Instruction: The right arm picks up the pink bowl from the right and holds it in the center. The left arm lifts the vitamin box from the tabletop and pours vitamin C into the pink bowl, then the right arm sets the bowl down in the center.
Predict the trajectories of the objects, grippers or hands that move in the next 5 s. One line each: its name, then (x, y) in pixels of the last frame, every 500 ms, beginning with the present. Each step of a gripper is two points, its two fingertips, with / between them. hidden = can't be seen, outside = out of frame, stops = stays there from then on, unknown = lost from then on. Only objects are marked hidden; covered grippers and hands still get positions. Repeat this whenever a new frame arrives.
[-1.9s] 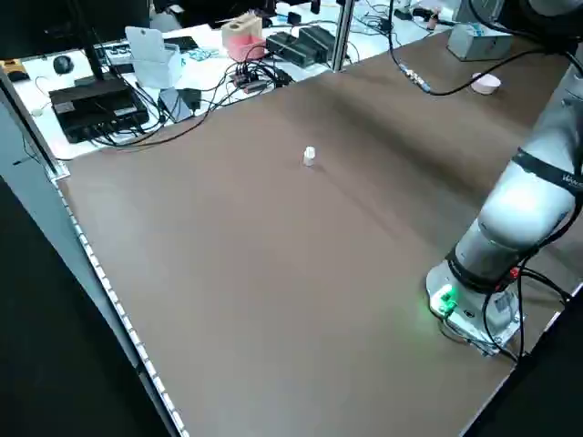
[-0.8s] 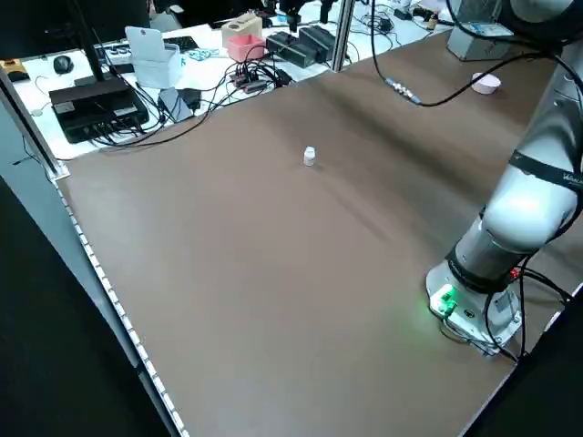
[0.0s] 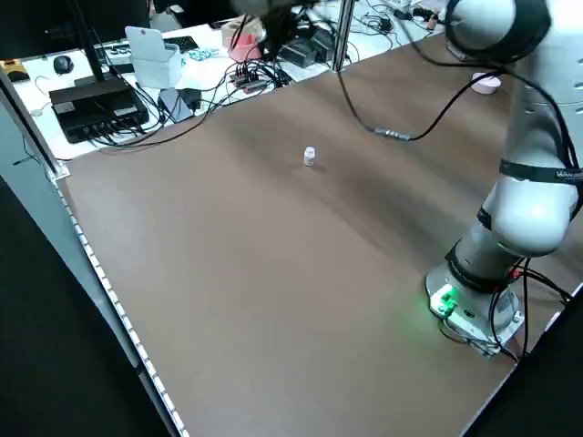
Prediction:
small white vitamin bottle: (310, 156) (310, 156) (310, 156) (310, 156) (310, 156) (310, 156) (310, 156) (310, 156) (310, 152) (313, 140) (316, 128)
pale pink round bowl: (486, 84) hidden hidden hidden (480, 81) (468, 76) (457, 71) (448, 70) (446, 75) hidden hidden
left gripper: (278, 56)/(305, 53) (275, 81)/(299, 86) (271, 106)/(293, 118) (280, 125)/(299, 139) (288, 144)/(305, 160) (293, 147)/(310, 163) (299, 149)/(315, 166) (303, 153)/(319, 167) (306, 152)/(318, 162) (308, 140)/(321, 149) (311, 128)/(323, 136)
right gripper: outside outside (487, 69)/(502, 74) (486, 73)/(495, 76) (485, 76)/(488, 77) (476, 71)/(480, 72) (468, 66)/(472, 67) (462, 66)/(466, 67) (459, 73)/(462, 74) (453, 73)/(457, 74) (448, 74)/(451, 75)

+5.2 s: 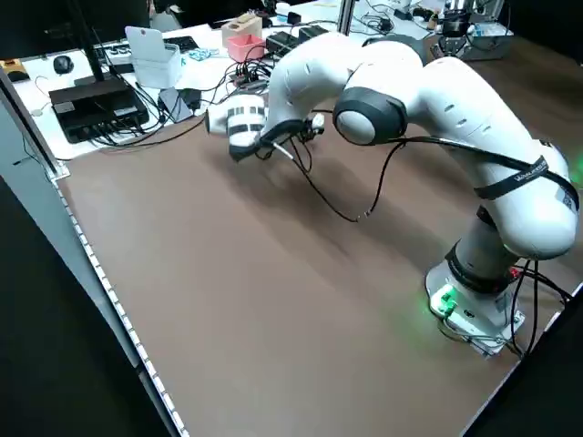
small white vitamin bottle: (317, 123) (335, 89) (353, 58) (369, 42) (384, 43) (398, 47) (413, 51) (411, 58) (411, 61) (415, 63) (422, 63)
left gripper: (312, 123)/(323, 131) (329, 89)/(340, 98) (347, 57)/(357, 68) (364, 40)/(373, 50) (378, 39)/(387, 49) (392, 42)/(401, 52) (406, 45)/(414, 55) (406, 51)/(411, 61) (406, 55)/(411, 65) (411, 56)/(415, 66) (418, 56)/(424, 66)
right gripper: (445, 74)/(449, 75) (444, 79)/(448, 80) (444, 83)/(447, 84) (444, 87)/(448, 88) (444, 87)/(447, 88) (443, 86)/(446, 87) (442, 85)/(445, 86) (442, 85)/(445, 86) (442, 82)/(445, 83) stops

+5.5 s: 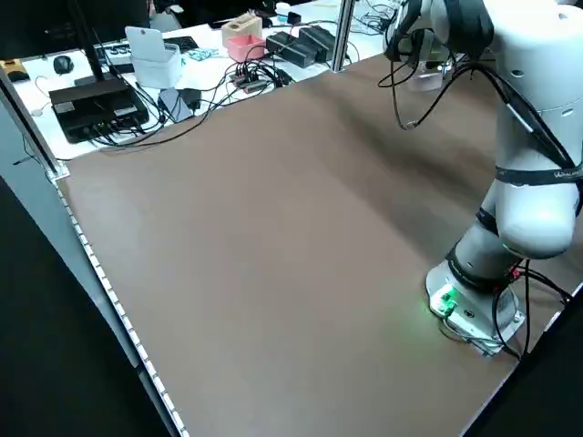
pale pink round bowl: (424, 81) (424, 81) (424, 81) (424, 81) (424, 82) (424, 82) hidden hidden hidden hidden (412, 108)
left gripper: (425, 56)/(432, 66) (424, 59)/(430, 69) (422, 61)/(429, 71) (422, 57)/(429, 67) (422, 49)/(431, 58) (423, 41)/(433, 49) (394, 49)/(405, 58) (364, 58)/(374, 67) (333, 67)/(344, 77) (316, 104)/(327, 114) (304, 132)/(315, 141)
right gripper: (441, 78)/(445, 79) (441, 78)/(445, 79) (441, 78)/(445, 79) (441, 79)/(444, 79) (440, 79)/(444, 80) (440, 79)/(444, 80) (437, 84)/(441, 84) (434, 88)/(438, 89) (431, 93)/(435, 94) (424, 102)/(429, 103) (418, 102)/(426, 104)

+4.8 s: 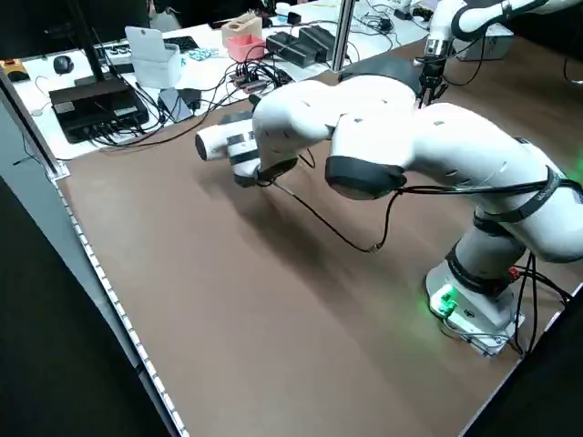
left gripper: (306, 127)/(316, 136) (302, 140)/(313, 149) (300, 144)/(312, 155) (298, 144)/(314, 156) (297, 143)/(315, 157) (296, 135)/(315, 151) (296, 120)/(317, 137) (304, 87)/(324, 104) (320, 60)/(339, 76) (330, 42)/(349, 57) (334, 32)/(355, 43)
right gripper: (420, 107)/(426, 108) (415, 94)/(426, 97) outside outside outside outside outside outside outside outside outside

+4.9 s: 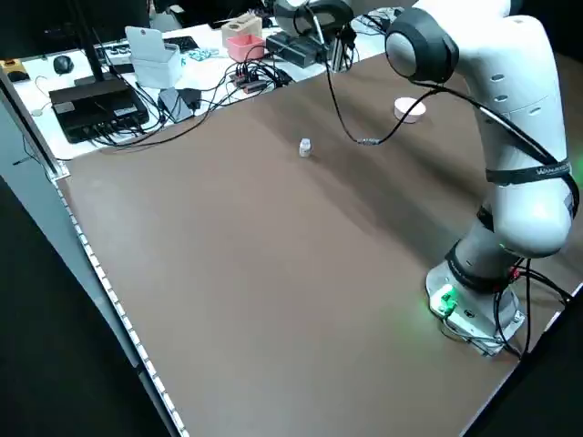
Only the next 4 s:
left gripper: (335, 33)/(354, 46) (332, 29)/(358, 35) (329, 26)/(362, 23) (320, 24)/(351, 19) (310, 23)/(337, 16) (301, 19)/(328, 12) (293, 15)/(319, 9) outside outside

